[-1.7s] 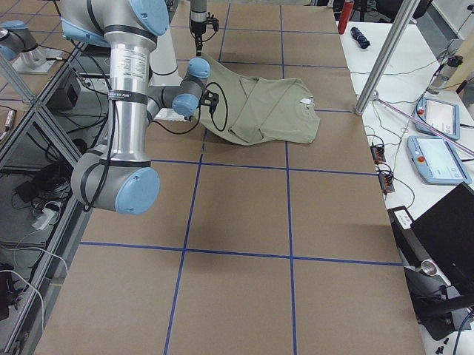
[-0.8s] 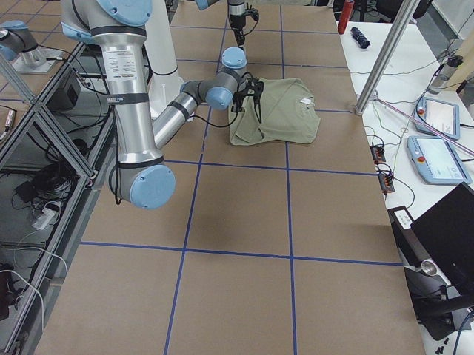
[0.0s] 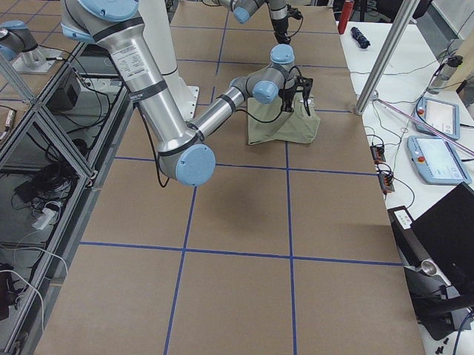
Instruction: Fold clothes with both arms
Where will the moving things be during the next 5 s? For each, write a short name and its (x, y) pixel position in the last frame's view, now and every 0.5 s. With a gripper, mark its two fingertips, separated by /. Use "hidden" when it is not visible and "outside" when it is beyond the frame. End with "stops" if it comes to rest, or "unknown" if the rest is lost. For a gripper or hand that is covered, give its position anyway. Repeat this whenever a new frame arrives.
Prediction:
robot's left gripper: (283, 53)/(284, 53) (292, 63)/(293, 63) (295, 70)/(296, 70) (296, 72)/(296, 72) (297, 73)/(297, 73) (299, 71)/(299, 72) (300, 72)/(300, 72) (298, 71)/(301, 73) (295, 67)/(303, 72) stops
robot's right gripper: (289, 111)/(289, 111) (307, 120)/(306, 121) (312, 126)/(312, 126) (314, 130)/(314, 130) (315, 132)/(315, 133) (313, 130)/(313, 131) (312, 131)/(312, 131) (313, 129)/(311, 135) (304, 122)/(300, 137) (273, 131)/(269, 146) (261, 135)/(258, 149)

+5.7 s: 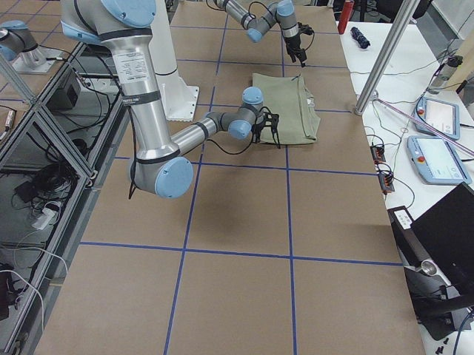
olive green shirt: (285, 109) (269, 117) (252, 124) (242, 128) (237, 129) (235, 129) (235, 129) (235, 129) (238, 127) (249, 122) (264, 117)
robot's left gripper: (294, 64)/(302, 68) (293, 63)/(301, 68) (290, 63)/(298, 68) (287, 65)/(295, 69) (280, 69)/(288, 73) (248, 82)/(254, 87) (239, 89)/(245, 96) (241, 92)/(244, 96) (247, 92)/(247, 92) (267, 89)/(268, 89) (292, 90)/(293, 91)
robot's right gripper: (258, 141)/(258, 142) (243, 142)/(243, 143) (205, 143)/(205, 143) (180, 138)/(180, 138) (183, 126)/(182, 133) (216, 109)/(212, 126) (226, 109)/(222, 126) (227, 110)/(223, 127) (228, 109)/(224, 126) (230, 108)/(226, 125) (234, 107)/(230, 124)

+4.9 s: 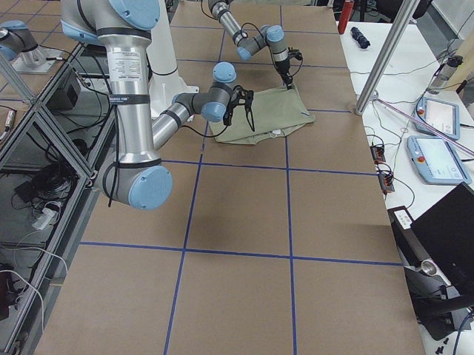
olive green shirt: (262, 117) (270, 116) (274, 115) stops
robot's left gripper: (288, 90)/(288, 90) (306, 91)/(306, 92) (313, 94)/(314, 95) (314, 88)/(318, 93) (303, 76)/(306, 83) (286, 58)/(287, 64) (276, 54)/(277, 60) (273, 57)/(273, 63) stops
robot's right gripper: (233, 107)/(229, 124) (235, 107)/(231, 123) (235, 107)/(231, 123) (237, 109)/(233, 125) (239, 111)/(236, 126) (236, 111)/(235, 123) (232, 116)/(234, 126) (228, 118)/(230, 129) (227, 122)/(230, 132) (228, 125)/(231, 135) (230, 132)/(233, 142)

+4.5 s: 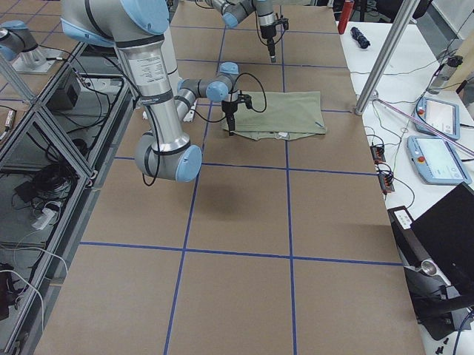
robot's right gripper: (228, 125)/(231, 135) (230, 132)/(233, 142) (233, 131)/(236, 141) (239, 119)/(242, 129) (237, 123)/(240, 133) (234, 129)/(237, 139) (236, 130)/(239, 139) (237, 133)/(240, 143) (242, 139)/(244, 149) (245, 142)/(248, 152) (255, 136)/(258, 146)

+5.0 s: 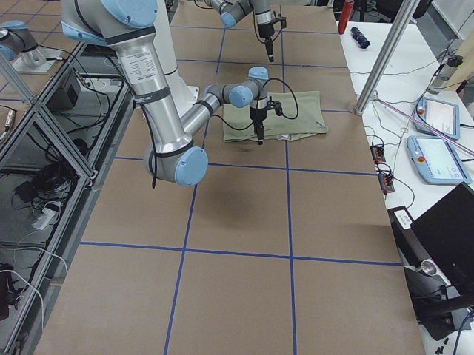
robot's left gripper: (271, 58)/(271, 63) (271, 58)/(272, 63) (271, 58)/(272, 63) (271, 58)/(272, 63) (272, 58)/(272, 62) (270, 59)/(271, 63) (251, 71)/(254, 76) (233, 80)/(237, 85) (222, 85)/(227, 91) (222, 93)/(228, 100) (223, 95)/(228, 101)
robot's right gripper: (256, 134)/(260, 144) (268, 126)/(273, 136) (273, 129)/(278, 139) (276, 132)/(281, 143) (280, 144)/(286, 156) (284, 137)/(290, 149) (275, 122)/(280, 136) (263, 114)/(265, 129) stops

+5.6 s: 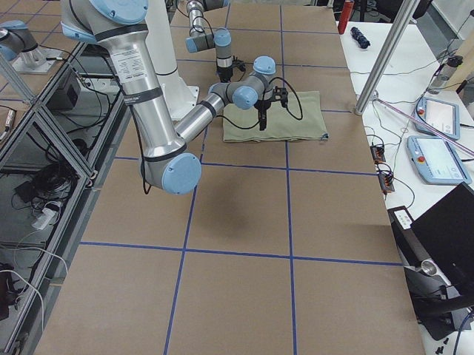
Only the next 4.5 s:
robot's right gripper: (260, 115)/(262, 130) (260, 115)/(262, 130) (259, 114)/(260, 129) (248, 110)/(243, 124) (239, 114)/(230, 125) (233, 121)/(223, 131) (229, 126)/(219, 136) (228, 127)/(219, 136) (224, 132)/(223, 133) (226, 128)/(226, 128)

